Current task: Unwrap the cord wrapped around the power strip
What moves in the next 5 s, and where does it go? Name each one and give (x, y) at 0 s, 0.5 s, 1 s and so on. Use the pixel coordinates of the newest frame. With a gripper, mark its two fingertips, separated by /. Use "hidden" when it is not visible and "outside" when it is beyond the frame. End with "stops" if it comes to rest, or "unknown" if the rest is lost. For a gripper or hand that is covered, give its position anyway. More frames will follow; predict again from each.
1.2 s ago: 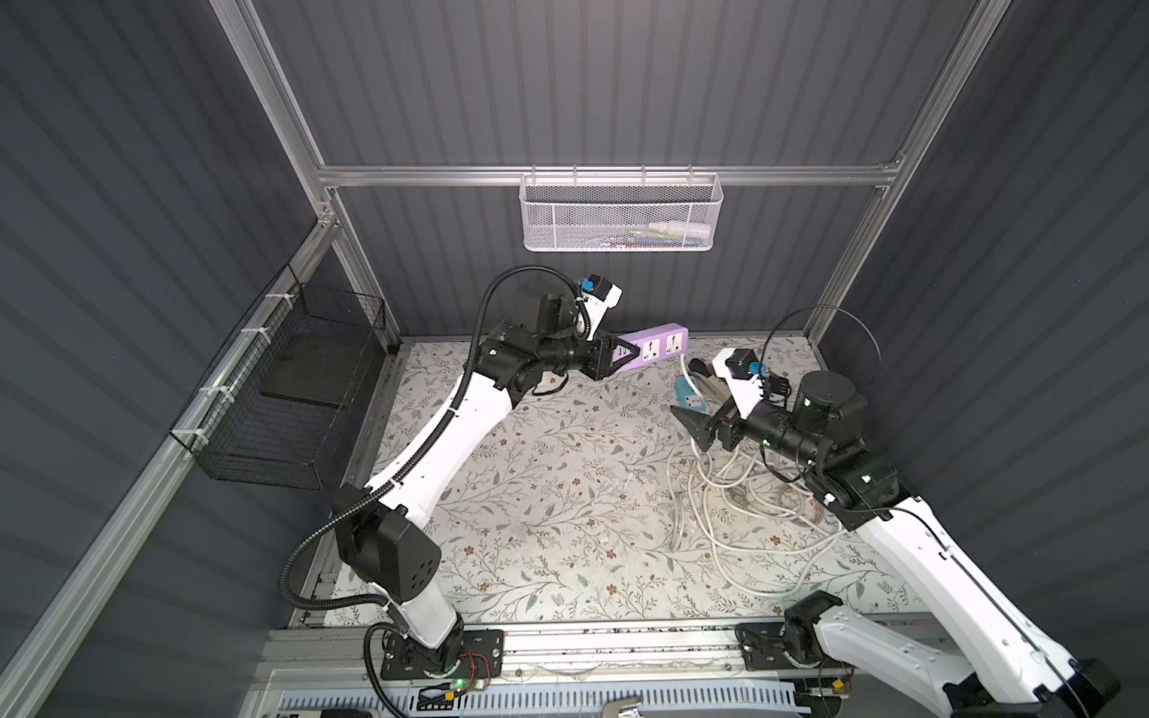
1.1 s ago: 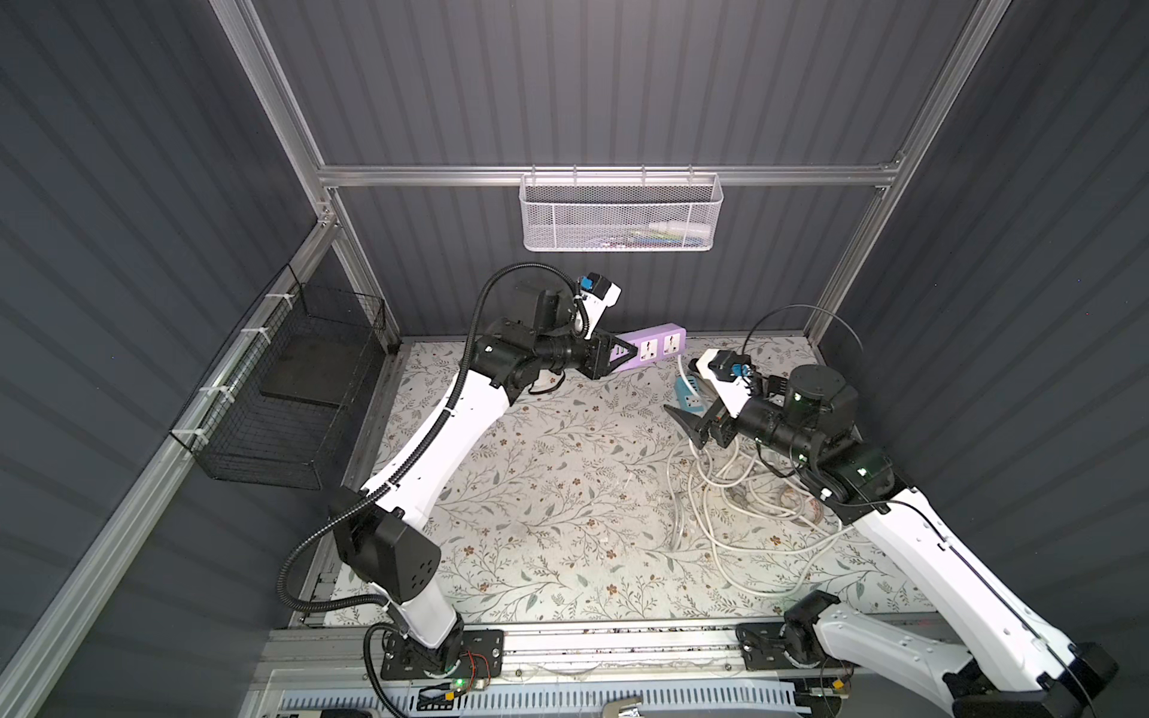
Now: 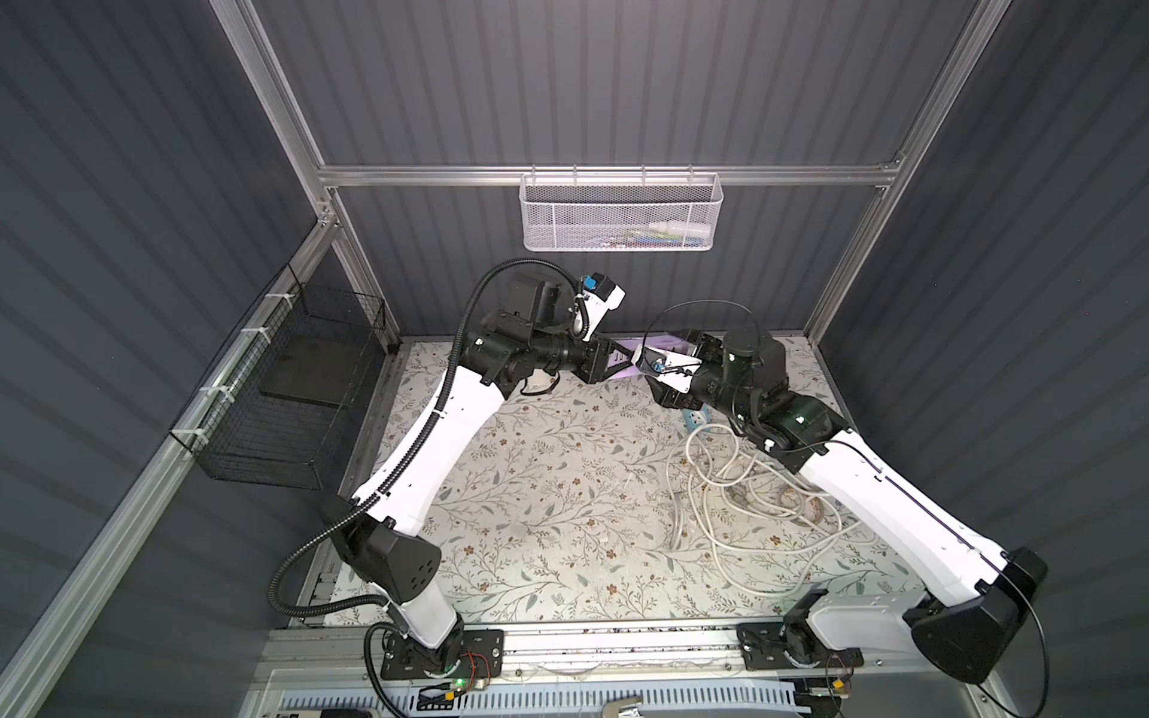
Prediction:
purple power strip: (653, 354) (659, 355) (651, 358) (642, 359) (648, 372) (661, 400) stops
robot's left gripper: (625, 353)/(635, 359) (626, 353)/(635, 358) (604, 334)/(639, 354) (541, 304)/(590, 324) (541, 308)/(589, 328) (541, 308)/(590, 328) (541, 308)/(590, 328) (541, 308)/(590, 328) (541, 315)/(589, 334) (525, 322)/(574, 337) (479, 394)/(525, 399)
robot's right gripper: (649, 374)/(667, 333) (650, 371)/(661, 343) (651, 369)/(663, 344) (653, 375)/(668, 360) (649, 389)/(666, 383) (656, 416)/(674, 412) (657, 422)/(675, 418) (649, 417)/(679, 411) (649, 383)/(687, 376) (705, 383)/(748, 380) (741, 414)/(785, 420)

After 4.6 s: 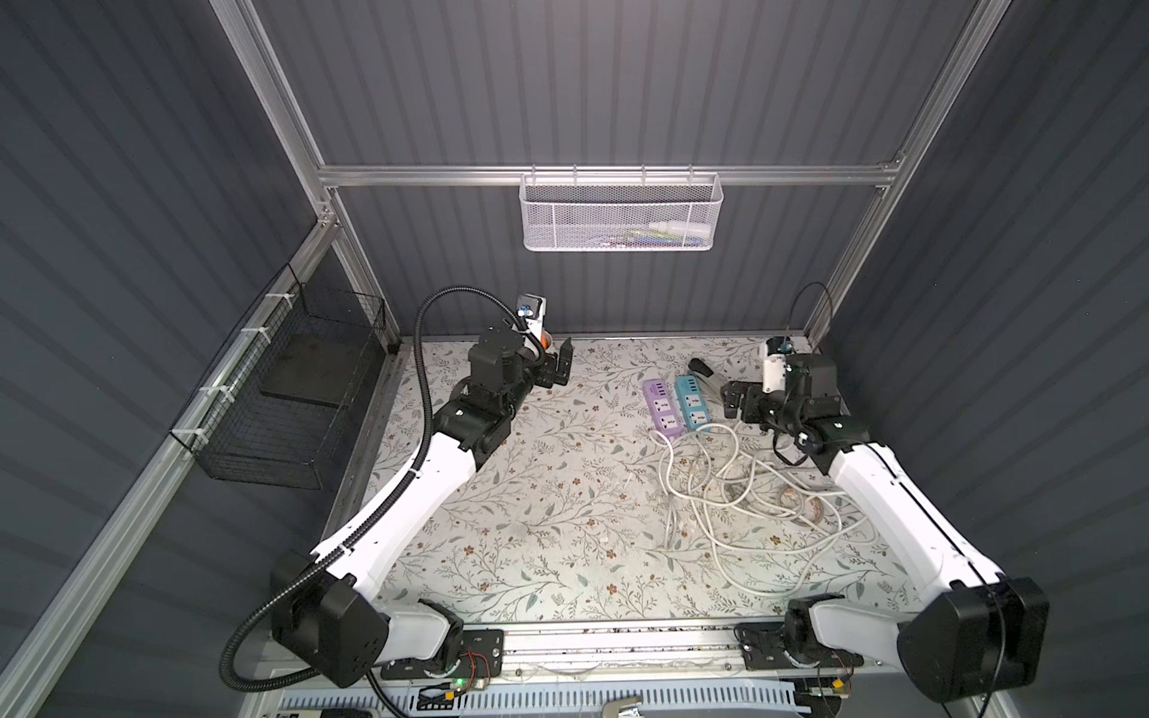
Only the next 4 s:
robot's left gripper: (519, 327)/(568, 341) (467, 410)/(512, 413) (436, 441)/(478, 434) (440, 440)/(483, 436) stops
robot's right gripper: (721, 390)/(765, 390) (744, 418)/(787, 425) (757, 417)/(800, 428) (754, 420)/(796, 431) (774, 433)/(819, 447) (756, 436)/(801, 444) (745, 422)/(787, 423) stops

